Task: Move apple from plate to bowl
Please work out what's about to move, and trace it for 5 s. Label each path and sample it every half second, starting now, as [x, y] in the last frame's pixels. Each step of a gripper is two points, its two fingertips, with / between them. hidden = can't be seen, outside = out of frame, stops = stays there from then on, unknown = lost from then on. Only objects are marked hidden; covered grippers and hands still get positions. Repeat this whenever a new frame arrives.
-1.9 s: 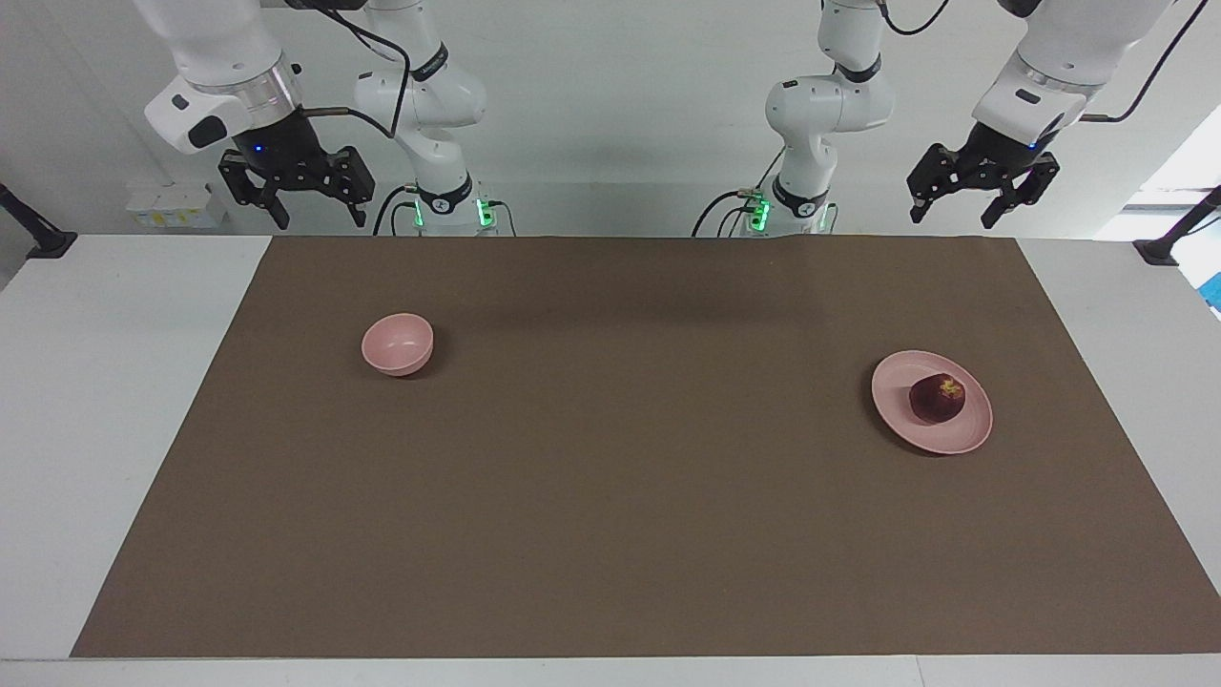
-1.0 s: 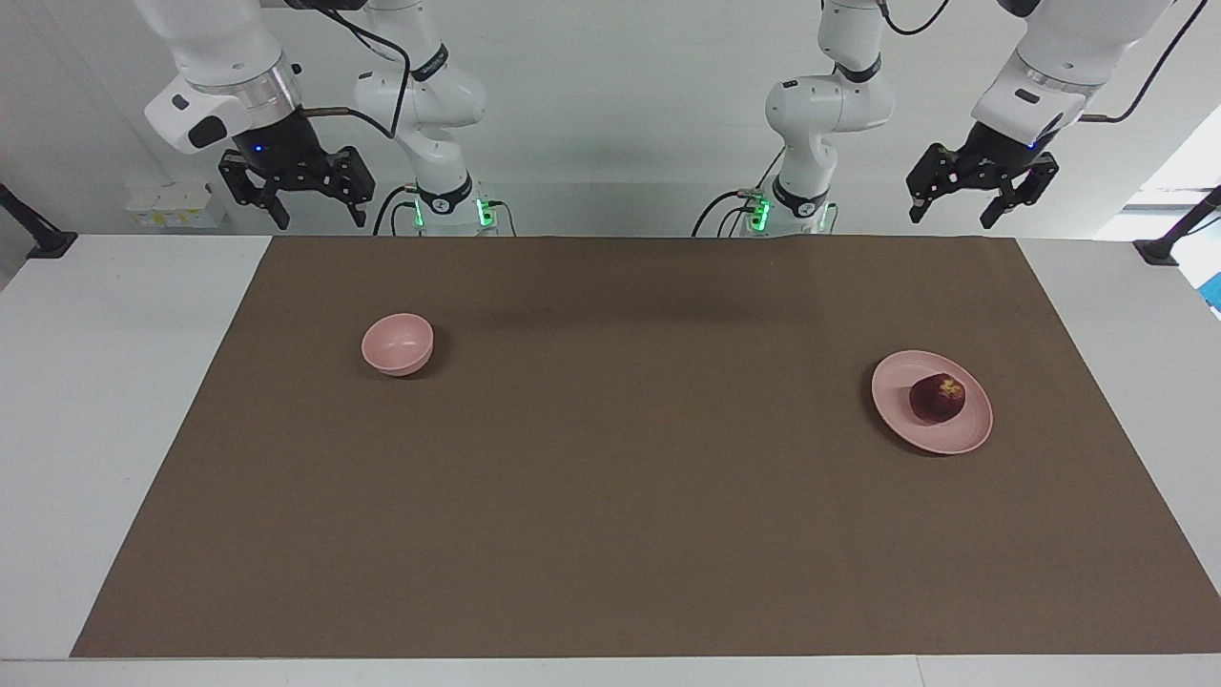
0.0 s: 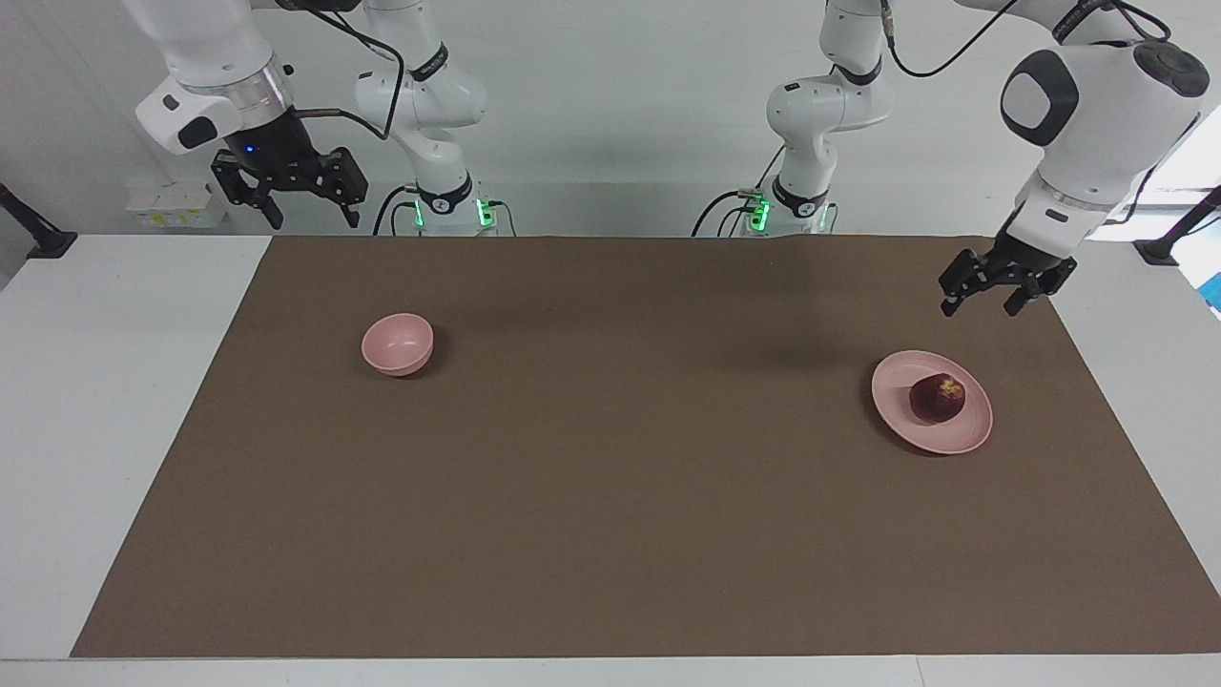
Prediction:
dark red apple: [937, 397] [937, 397] [937, 397] [937, 397] [943, 373] [868, 350] [782, 322] [722, 297] [699, 297] [687, 294] [682, 290]
robot's left gripper: [950, 312]/[1009, 311] [939, 380]/[989, 375] [917, 395]/[965, 390] [921, 395]/[955, 394] [934, 367]/[970, 370] [859, 345]/[890, 357] [766, 301]/[793, 321] [711, 275]/[736, 299] [685, 279]/[711, 303] [674, 273]/[700, 297] [671, 273]/[698, 295]
robot's right gripper: [281, 223]/[352, 222] [306, 236]/[373, 233] [364, 267]/[423, 258] [431, 279]/[480, 270] [521, 295]/[560, 285] [588, 288]/[624, 292] [617, 274]/[640, 300] [637, 280]/[655, 315] [653, 278]/[674, 312] [663, 278]/[676, 318] [669, 283]/[680, 315]

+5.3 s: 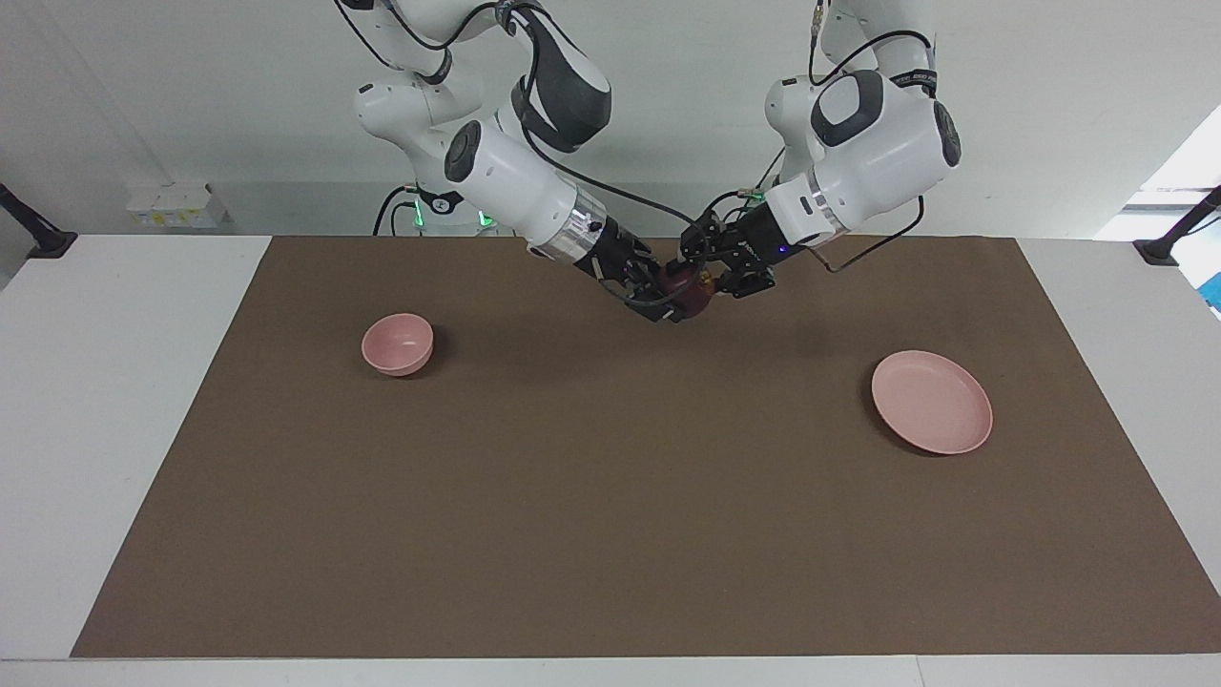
dark red apple: [683, 288] [678, 293] [622, 288] [555, 293] [486, 301] [415, 308] [395, 316] [397, 335] stops
robot's left gripper: [670, 273]/[697, 295] [677, 250]/[720, 280] [783, 256]/[839, 270] [874, 258]/[940, 263] [913, 223]/[982, 228] [937, 227]/[1004, 230] stops
robot's right gripper: [669, 283]/[679, 315] [665, 286]/[676, 316] [611, 288]/[630, 314] [525, 289]/[555, 306] [462, 308]/[502, 317] [385, 315]/[425, 321] [374, 320]/[409, 329] [377, 336]/[410, 345] [341, 328]/[392, 337] [283, 305]/[345, 312] [271, 259]/[337, 266]

